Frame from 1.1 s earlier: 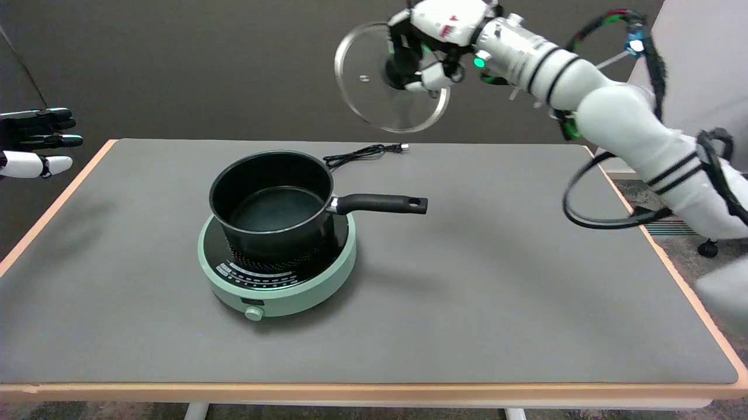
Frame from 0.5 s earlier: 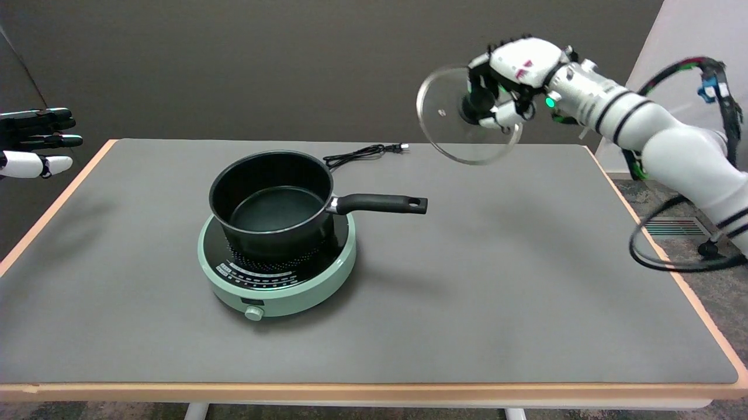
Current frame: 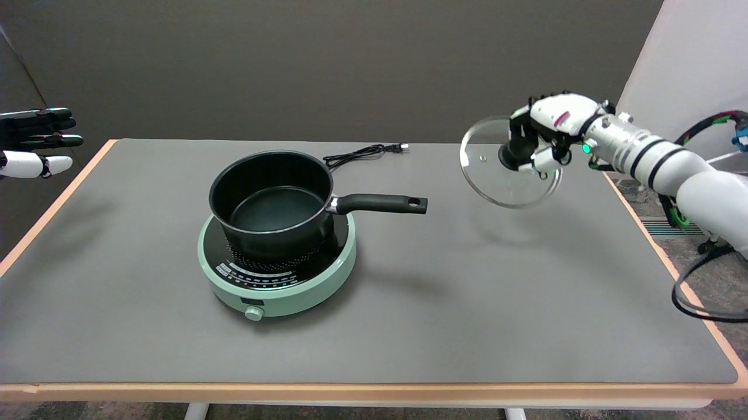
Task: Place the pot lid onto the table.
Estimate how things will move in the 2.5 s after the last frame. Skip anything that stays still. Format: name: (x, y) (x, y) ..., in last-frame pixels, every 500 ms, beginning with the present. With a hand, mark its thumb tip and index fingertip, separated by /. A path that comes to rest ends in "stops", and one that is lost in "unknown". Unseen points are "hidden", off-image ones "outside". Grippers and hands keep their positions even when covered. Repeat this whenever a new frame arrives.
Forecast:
glass pot lid with black knob: (511, 162) (514, 201) (514, 223) (512, 235) stops
right robot hand: (521, 167)/(511, 155) (524, 204)/(512, 192) (525, 224)/(512, 212) (525, 232)/(510, 220) (524, 216)/(512, 190) (528, 188)/(519, 141)

